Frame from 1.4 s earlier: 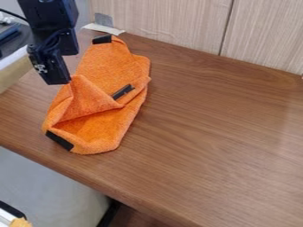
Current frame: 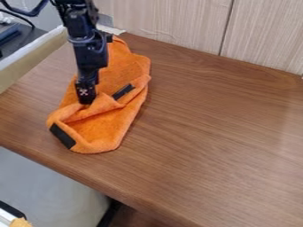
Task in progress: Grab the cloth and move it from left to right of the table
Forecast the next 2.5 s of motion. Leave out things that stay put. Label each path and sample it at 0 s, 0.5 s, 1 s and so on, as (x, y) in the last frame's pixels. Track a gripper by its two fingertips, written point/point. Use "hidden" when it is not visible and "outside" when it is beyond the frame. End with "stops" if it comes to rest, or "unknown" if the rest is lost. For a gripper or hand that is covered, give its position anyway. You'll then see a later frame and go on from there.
orange cloth: (100, 98) (120, 105) (150, 116) (169, 125) (172, 129) (175, 133)
black robot gripper: (86, 105)/(90, 99) (105, 112)/(109, 106) (134, 123)/(137, 116) (154, 122)/(157, 114) (158, 109)/(162, 102) (163, 96)/(167, 90)

